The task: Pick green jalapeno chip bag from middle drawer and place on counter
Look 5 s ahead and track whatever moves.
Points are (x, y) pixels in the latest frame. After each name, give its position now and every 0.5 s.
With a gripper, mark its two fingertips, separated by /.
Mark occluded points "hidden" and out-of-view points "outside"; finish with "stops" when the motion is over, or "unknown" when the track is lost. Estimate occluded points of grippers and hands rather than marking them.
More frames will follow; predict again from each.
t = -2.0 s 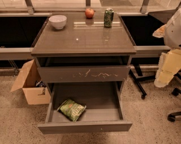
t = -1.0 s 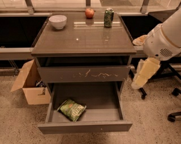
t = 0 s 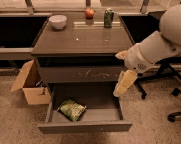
robot gripper: (116, 95)/(116, 56) (107, 106)/(108, 70) (101, 111)/(102, 77) (98, 114)/(98, 82) (95, 115)/(96, 87) (91, 116)/(94, 90) (89, 116)/(93, 91) (82, 115)/(86, 91) (76, 114)/(81, 91) (72, 114)/(78, 93) (69, 113)/(75, 96)

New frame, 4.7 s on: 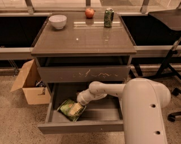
green jalapeno chip bag: (72, 110) (71, 110) (70, 109) (71, 105) (72, 103) (73, 99) (76, 92) (80, 86) (83, 83) (94, 68) (105, 52)
robot gripper: (70, 114)/(77, 94) (69, 112)/(74, 97) (67, 109)/(71, 101) (70, 105)/(72, 98) (71, 102)/(73, 96) (74, 99)/(75, 92) (77, 93)/(77, 85) (82, 87)/(83, 79) (85, 84)/(85, 75) (96, 70)/(97, 61) (107, 54)/(108, 44)

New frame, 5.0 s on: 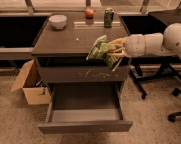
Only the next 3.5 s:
green jalapeno chip bag: (105, 52) (106, 46) (107, 40) (107, 33) (106, 29) (105, 30) (104, 34) (103, 38)
robot gripper: (107, 54)/(108, 44) (108, 47)/(109, 38) (109, 41)/(110, 32) (108, 33)/(111, 24) (107, 29)/(109, 21) (105, 29)/(108, 21) (107, 34)/(112, 14) (109, 37)/(117, 6)

